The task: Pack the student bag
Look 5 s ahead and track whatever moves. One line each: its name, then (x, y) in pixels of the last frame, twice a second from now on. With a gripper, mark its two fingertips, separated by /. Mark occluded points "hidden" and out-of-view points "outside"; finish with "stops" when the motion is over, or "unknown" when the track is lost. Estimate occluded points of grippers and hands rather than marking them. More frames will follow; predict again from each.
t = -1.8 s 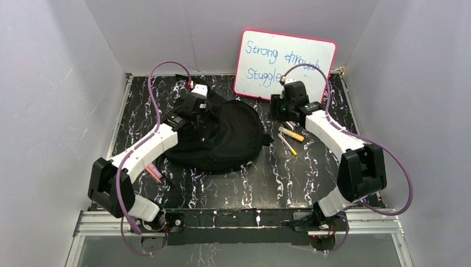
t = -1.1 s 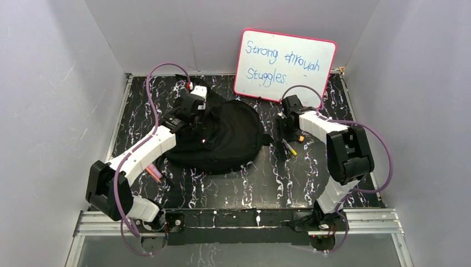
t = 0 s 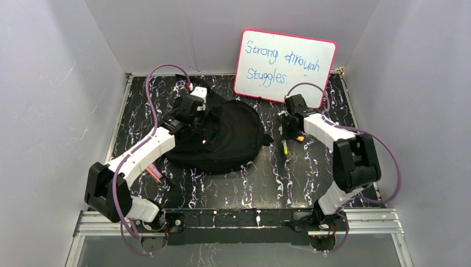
white pen with yellow cap: (284, 141) (243, 120) (214, 129) (211, 128) (211, 133) (206, 128) (202, 125) hidden hidden hidden hidden
robot's right gripper: (283, 138)/(286, 138) (241, 116)/(243, 116) (213, 126)/(214, 127) (207, 124)/(209, 125) (210, 133)/(211, 134) (201, 122)/(203, 122) (200, 121)/(202, 122) (203, 124)/(209, 126) (250, 110)/(264, 110) (281, 128)/(298, 125) (282, 137)/(299, 135)

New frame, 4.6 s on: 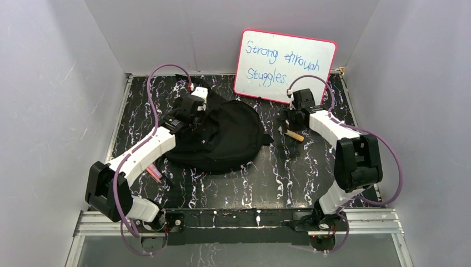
orange highlighter: (291, 134) (290, 135) (289, 135) (288, 135) (258, 132) (228, 136) (214, 134) (207, 128) (202, 127) hidden hidden
robot's right gripper: (283, 131)/(300, 128) (282, 139)/(298, 136) (284, 138)/(295, 137) (285, 135)/(291, 134) (256, 132)/(260, 132) (221, 136)/(225, 136) (210, 133)/(214, 134) (202, 127)/(206, 129) (198, 122)/(201, 125) (194, 128)/(198, 130) (200, 129)/(209, 132)

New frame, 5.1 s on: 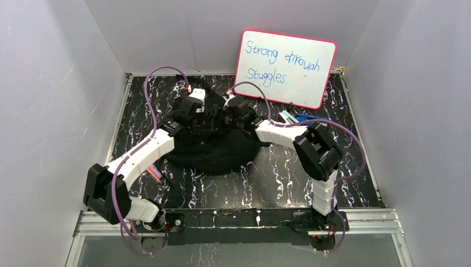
pink highlighter: (152, 167) (152, 167) (152, 167) (152, 167) (152, 167) (152, 167) (153, 165) (153, 163) (175, 146) (198, 129) (212, 122)
robot's left gripper: (197, 125)/(197, 125) (197, 125)/(198, 125) (185, 123)/(191, 122) (155, 155)/(160, 150) (146, 162)/(149, 156) (145, 162)/(148, 157) (148, 166)/(151, 162) (147, 163)/(149, 160) (146, 131)/(149, 129) (195, 119)/(198, 118) (209, 117)/(212, 115)
robot's right gripper: (202, 128)/(211, 130) (219, 135)/(229, 136) (225, 137)/(236, 137) (227, 135)/(238, 134) (227, 136)/(237, 135) (229, 136)/(240, 135) (232, 137)/(242, 137) (234, 137)/(244, 137) (231, 136)/(241, 135) (218, 131)/(225, 129) (212, 129)/(217, 128)

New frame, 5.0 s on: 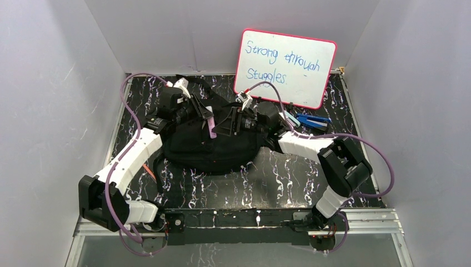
pink highlighter: (211, 122) (217, 123) (219, 123) (221, 124) (216, 126) (209, 131) (203, 127) (203, 122) (203, 122) hidden hidden
robot's left gripper: (208, 116)/(211, 115) (212, 117)/(217, 115) (198, 121)/(207, 121) (197, 124)/(200, 124) (195, 120)/(195, 120) stops
robot's right gripper: (212, 129)/(218, 129) (213, 129)/(214, 129) (222, 129)/(224, 129) (221, 129)/(223, 130) (212, 132)/(214, 133) (205, 137)/(207, 139) (199, 131)/(201, 133) (198, 123)/(200, 125) (197, 121)/(199, 123) (189, 127)/(195, 130) (195, 126)/(204, 128)

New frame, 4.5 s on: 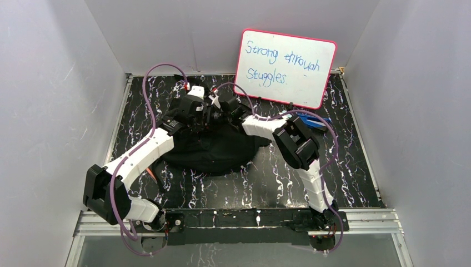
robot's left gripper: (196, 122)/(196, 122) (195, 122)/(195, 122) (189, 126)/(194, 126) (138, 149)/(146, 143) (138, 168)/(144, 160) (147, 173)/(152, 166) (146, 177)/(150, 171) (146, 175)/(149, 170) (141, 170)/(144, 163) (142, 172)/(145, 164) (144, 171)/(145, 168)
robot's right gripper: (189, 127)/(194, 130) (194, 126)/(203, 128) (214, 125)/(225, 125) (223, 132)/(234, 131) (222, 134)/(232, 133) (223, 135)/(234, 135) (222, 134)/(233, 134) (224, 133)/(234, 133) stops

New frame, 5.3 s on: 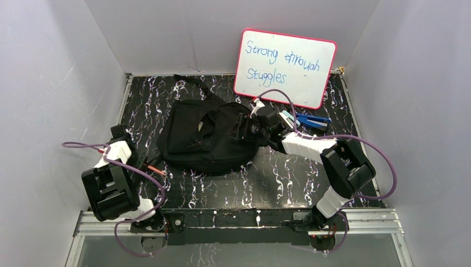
thin red-orange pen: (152, 168) (135, 154) (141, 118) (196, 109) (208, 111) (213, 115) (216, 118) (219, 123) (220, 127) (218, 129) (214, 129)
robot's left gripper: (144, 168)/(145, 167) (124, 150)/(124, 150) (129, 109)/(129, 109) (192, 100)/(193, 100) (206, 102)/(206, 101) (211, 106)/(211, 106) (215, 109)/(215, 109) (197, 111)/(204, 110) (195, 120)/(202, 122) (193, 120)/(198, 122) (197, 122)/(197, 122)
robot's right gripper: (228, 134)/(238, 135) (228, 133)/(238, 134) (227, 131)/(238, 131) (219, 124)/(227, 120) (215, 121)/(222, 118) (213, 119)/(217, 118) (214, 118)/(215, 118) (220, 122)/(220, 122) (220, 128)/(220, 128) (217, 127)/(217, 127) (211, 130)/(211, 130)

